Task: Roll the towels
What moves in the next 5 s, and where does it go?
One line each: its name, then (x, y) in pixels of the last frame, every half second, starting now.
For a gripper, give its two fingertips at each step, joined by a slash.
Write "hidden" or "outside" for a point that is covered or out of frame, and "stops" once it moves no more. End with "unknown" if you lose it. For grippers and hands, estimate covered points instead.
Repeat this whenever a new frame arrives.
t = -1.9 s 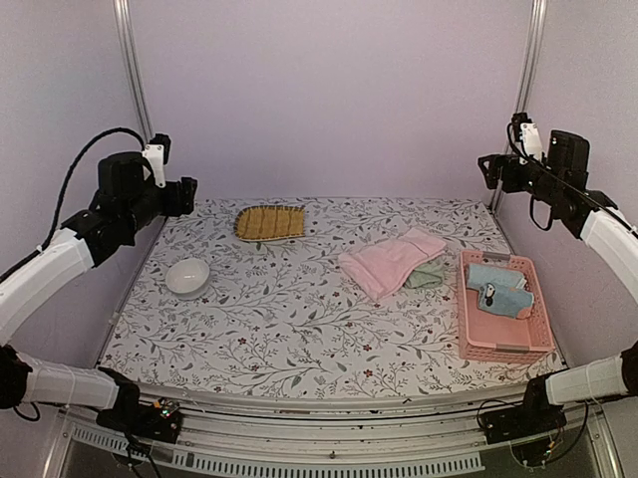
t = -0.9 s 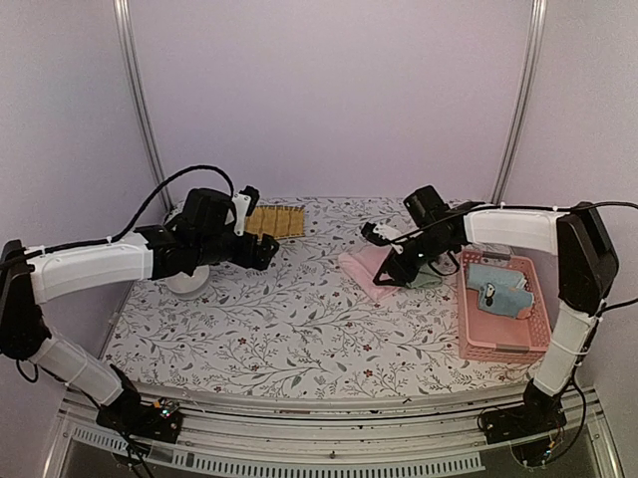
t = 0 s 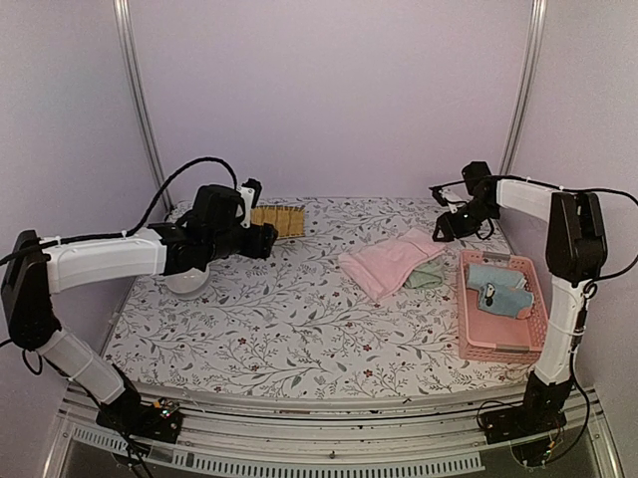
pink towel: (388, 262) (388, 262) (379, 207) (369, 138) (368, 284) (368, 300) (368, 300) (368, 300) (368, 300) (369, 300) (372, 258)
green towel: (421, 268) (421, 268) (420, 267) (419, 265) (419, 265) (419, 267) (418, 262) (419, 255) (421, 249) (421, 249) (423, 241)
robot's left gripper: (249, 228)/(276, 234) (271, 242)/(291, 247) (262, 242)/(283, 245) (233, 223)/(254, 222) (232, 231)/(251, 232) (287, 258)/(300, 260) (306, 261)/(316, 262) (295, 271)/(308, 272) (318, 255)/(333, 257) (340, 262)/(342, 262) (295, 239)/(295, 239)
robot's right gripper: (433, 239)/(446, 235) (432, 243)/(439, 242) (415, 197)/(416, 197) (399, 46)/(399, 45) (398, 281)/(397, 271) (407, 240)/(409, 238) (418, 275)/(419, 274) (385, 246)/(392, 240) (377, 292)/(384, 280) (384, 299)/(388, 292) (384, 232)/(385, 231)

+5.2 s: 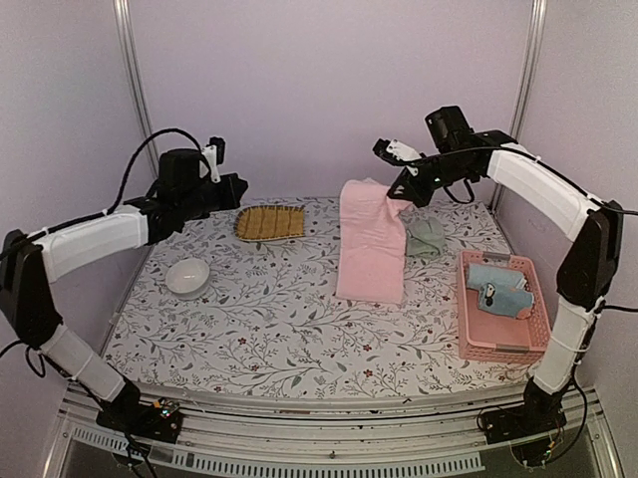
pink towel: (373, 241) (350, 325) (356, 356) (356, 356) (356, 356) (357, 356) (357, 356) (362, 330) (357, 291) (347, 309) (346, 311)
robot's left gripper: (247, 188)/(247, 188) (251, 249)/(252, 249) (291, 269)/(303, 271) (320, 328)/(332, 339) (337, 362)/(344, 376) (333, 378)/(340, 388) (336, 383)/(337, 385) (324, 332)/(324, 332) (281, 269)/(283, 273) (258, 222)/(277, 232) (237, 96)/(263, 78)
robot's right gripper: (388, 196)/(389, 195) (381, 348)/(374, 330) (372, 272)/(376, 261) (357, 287)/(365, 275) (362, 280)/(365, 277) (364, 279)/(365, 278) (365, 278)/(365, 278) (383, 267)/(384, 267) (409, 259)/(410, 258) (404, 237)/(408, 231) (401, 250)/(407, 244)

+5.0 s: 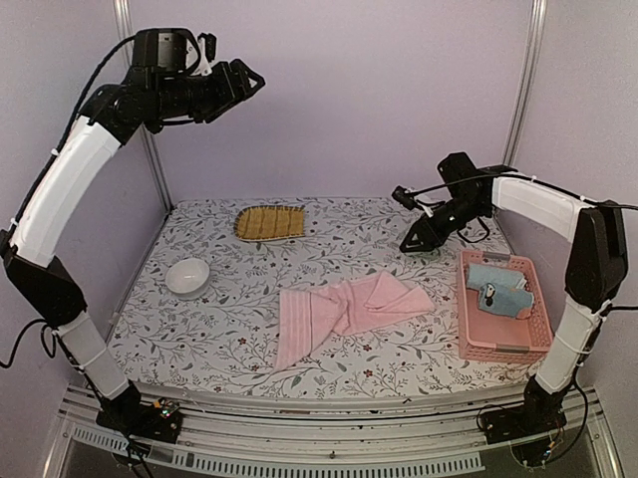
pink towel: (346, 311) (346, 311) (346, 311) (346, 311) (347, 312) (348, 314) (346, 304) (335, 243) (326, 203) (334, 298) (335, 306)
robot's left gripper: (238, 99)/(263, 83) (243, 79)/(267, 59) (256, 150)/(266, 149) (281, 256)/(298, 256) (288, 297)/(304, 294) (297, 305)/(308, 302) (303, 303)/(304, 303) (287, 254)/(287, 254) (255, 236)/(255, 236) (239, 290)/(254, 292) (214, 312)/(227, 311)
robot's right gripper: (401, 249)/(407, 243) (396, 259)/(401, 253) (389, 271)/(394, 263) (379, 297)/(383, 287) (373, 312)/(376, 303) (365, 306)/(369, 298) (369, 305)/(372, 300) (375, 246)/(376, 246) (412, 194)/(412, 193) (408, 251)/(409, 250) (405, 251)/(406, 251)

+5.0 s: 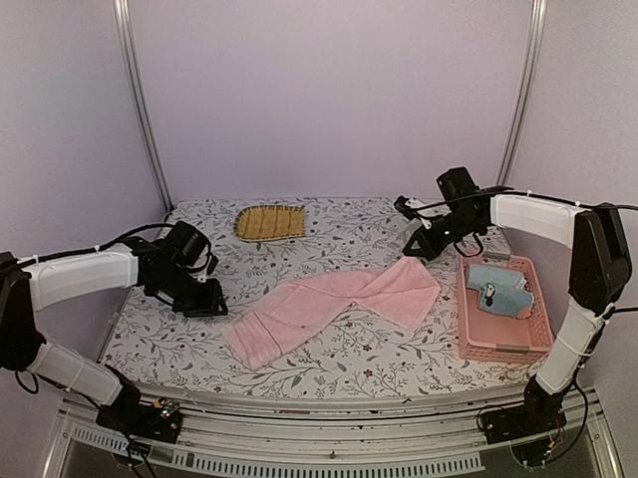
pink towel: (335, 306) (335, 306) (335, 305) (326, 280) (304, 215) (308, 237) (324, 292) (334, 302) stops
robot's left gripper: (213, 314)/(227, 312) (213, 334)/(228, 333) (219, 329)/(228, 330) (222, 304)/(223, 304) (187, 171)/(188, 171) (149, 178)/(150, 178) (201, 224)/(203, 224) (215, 242)/(230, 242) (233, 268)/(239, 268) (237, 316)/(238, 316) (223, 341)/(226, 341)
robot's right gripper: (405, 252)/(406, 251) (403, 252)/(404, 251) (402, 252)/(403, 252) (409, 234)/(409, 233) (441, 143)/(442, 143) (471, 181)/(471, 181) (450, 221)/(450, 220) (425, 224)/(434, 220) (421, 252)/(427, 246) (411, 296)/(414, 289) (422, 323)/(426, 316)

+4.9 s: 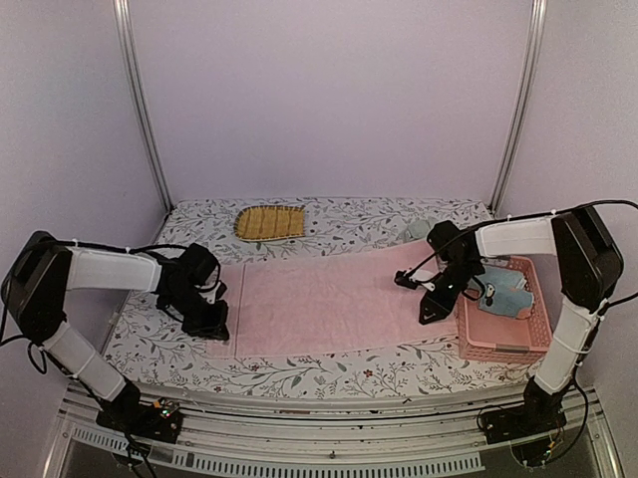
pink towel: (333, 304) (326, 315) (325, 318) (325, 318) (325, 318) (325, 318) (325, 318) (324, 318) (322, 318) (322, 309) (323, 298)
white bowl: hidden hidden hidden (186, 278) (184, 278) (166, 275) stops
robot's left gripper: (225, 339)/(227, 339) (210, 352)/(213, 352) (210, 319)/(221, 318) (229, 279)/(240, 279) (218, 279)/(228, 279) (198, 277)/(210, 275) (203, 279)/(213, 278) (204, 279)/(211, 278) (209, 277)/(209, 276) (203, 247)/(203, 247) (204, 255)/(205, 255)
robot's right gripper: (421, 322)/(425, 314) (419, 340)/(422, 331) (415, 316)/(418, 307) (430, 260)/(436, 256) (426, 262)/(433, 258) (425, 261)/(433, 256) (422, 264)/(429, 261) (419, 262)/(427, 259) (423, 260)/(424, 260) (430, 233)/(430, 233) (433, 242)/(433, 242)

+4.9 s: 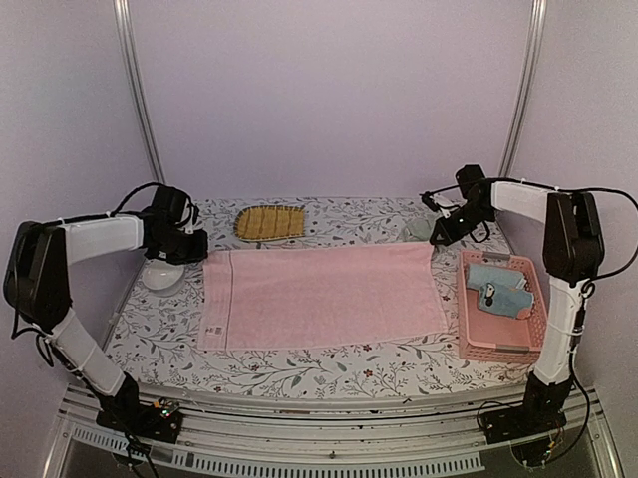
pink towel: (323, 297) (323, 307) (323, 315) (322, 317) stops
robot's left gripper: (205, 255)/(205, 255) (203, 270)/(203, 270) (198, 294)/(198, 294) (196, 298)/(196, 298) (191, 299)/(191, 299) (192, 314)/(192, 314) (194, 315)/(195, 315) (194, 279)/(195, 279) (193, 319)/(193, 319) (194, 283)/(207, 284) (213, 315)/(216, 315)
robot's right gripper: (432, 241)/(433, 241) (441, 255)/(441, 254) (445, 272)/(445, 271) (444, 281)/(444, 281) (445, 293)/(446, 292) (442, 308)/(442, 307) (445, 310)/(445, 310) (445, 303)/(445, 302) (445, 309)/(445, 307) (436, 290)/(437, 281) (422, 287)/(426, 282)

